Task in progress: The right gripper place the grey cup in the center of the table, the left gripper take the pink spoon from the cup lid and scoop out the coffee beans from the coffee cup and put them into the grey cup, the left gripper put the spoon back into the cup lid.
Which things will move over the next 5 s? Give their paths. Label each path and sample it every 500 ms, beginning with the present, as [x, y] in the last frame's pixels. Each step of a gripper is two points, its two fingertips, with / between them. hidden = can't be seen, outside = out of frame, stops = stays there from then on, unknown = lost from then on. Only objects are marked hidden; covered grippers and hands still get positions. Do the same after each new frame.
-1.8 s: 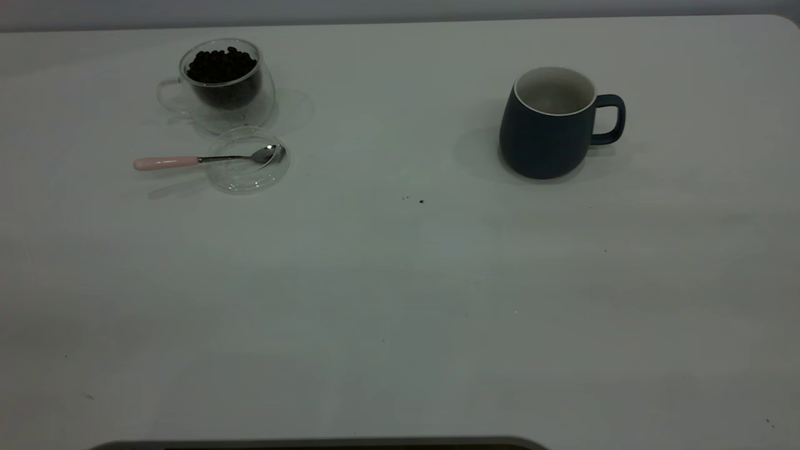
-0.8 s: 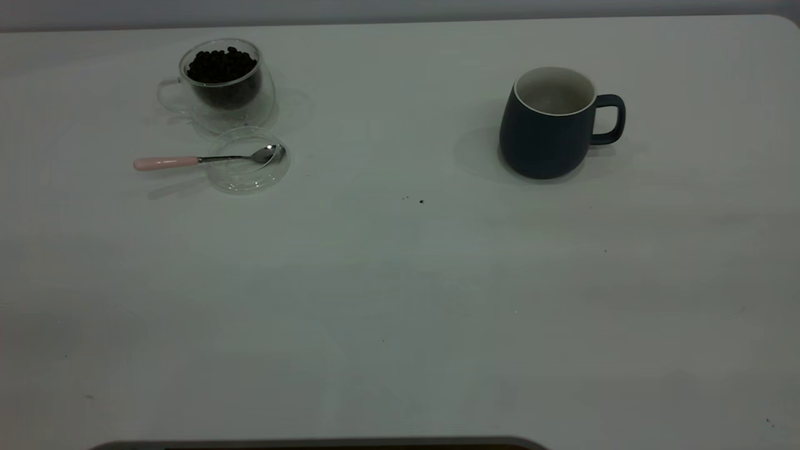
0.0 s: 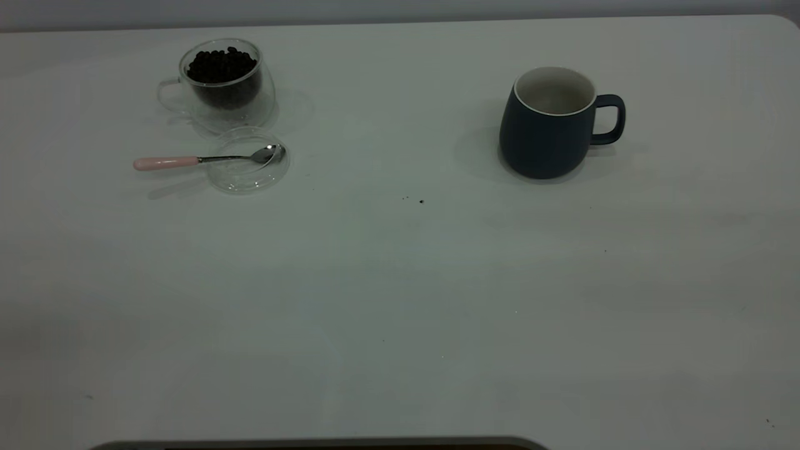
dark grey mug: [556, 122] [556, 122] [556, 122] [556, 122] [556, 122] [556, 122] [482, 132] [442, 133] [420, 134] stops
robot's right gripper: outside outside outside [773, 60]/outside [691, 102]/[696, 61] [622, 132]/[621, 93] [522, 147]/[522, 106] [457, 143]/[463, 106] [564, 107]/[589, 80] outside outside

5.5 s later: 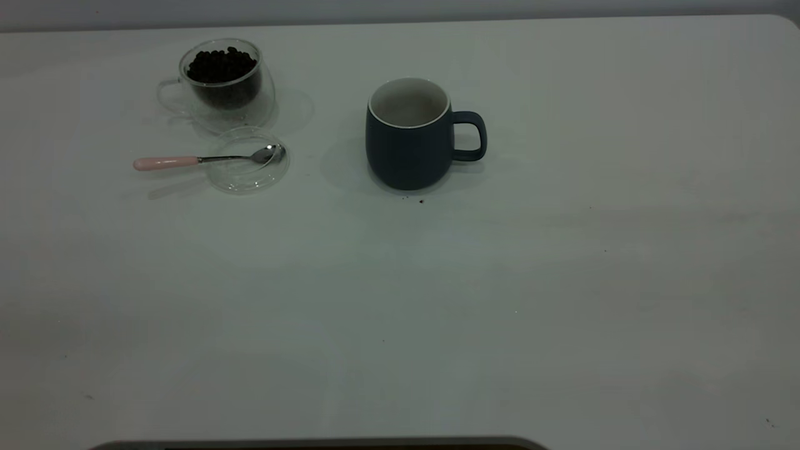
robot's left gripper: outside outside outside outside outside outside outside [80, 144]/[98, 119] [93, 164]/[117, 136] [117, 182]/[139, 151] [162, 173]/[184, 145]

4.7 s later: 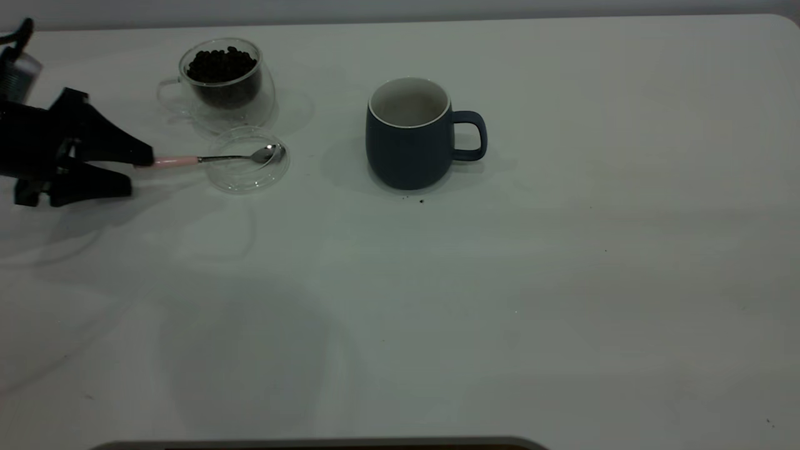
pink-handled spoon: [209, 159] [209, 159] [209, 159] [209, 159] [212, 157] [202, 143] [189, 126] [166, 85] [134, 23] [139, 36] [160, 55]
robot's left gripper: [133, 184]/[154, 154] [165, 171]/[187, 142] [168, 169]/[187, 141] [168, 179]/[188, 151] [172, 169]/[187, 145] [181, 154]/[185, 147] [160, 132]/[164, 124] [89, 19]/[90, 10] [75, 6]/outside [91, 38]/[95, 31] [115, 51]/[119, 45]

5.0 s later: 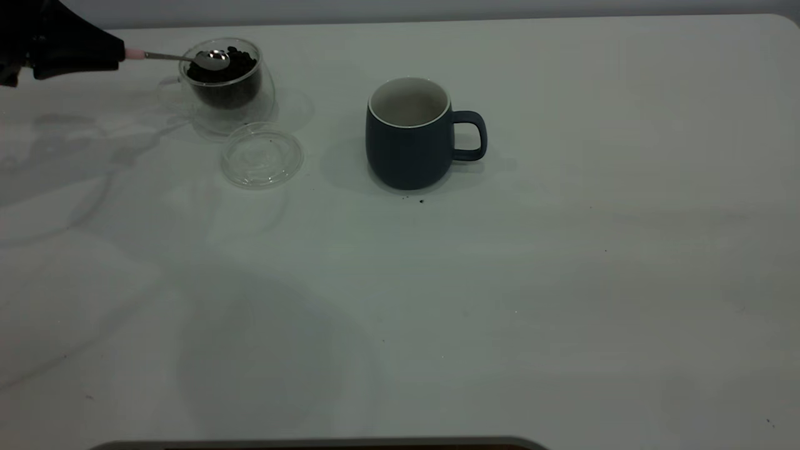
pink-handled spoon: [161, 56] [169, 66] [182, 75] [180, 74] [168, 67] [162, 63] [187, 35] [272, 50] [338, 71] [351, 81] [352, 67]
robot's left gripper: [117, 54]/[121, 48] [130, 67]/[134, 61] [147, 78]/[150, 72] [146, 78]/[149, 70] [136, 75]/[138, 66] [125, 69]/[126, 59] [128, 45]/[127, 35] [209, 56]/[209, 46] [305, 79]/[307, 70] [307, 84]/[310, 78] [307, 76]/[310, 77]

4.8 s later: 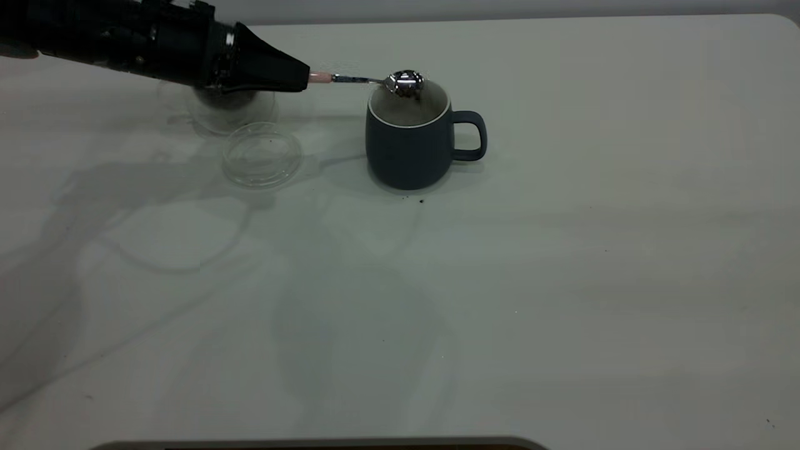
pink-handled spoon: [351, 80] [354, 52] hidden hidden [206, 136] [209, 139] [213, 145] [218, 150] [222, 153] stops
robot's left gripper: [306, 80]/[309, 78] [306, 54]/[308, 54] outside [116, 67]/[117, 61] [144, 122]/[146, 116] [176, 154]/[178, 148] [179, 150]/[181, 144] [176, 158]/[186, 133] [122, 132]/[129, 92] outside outside

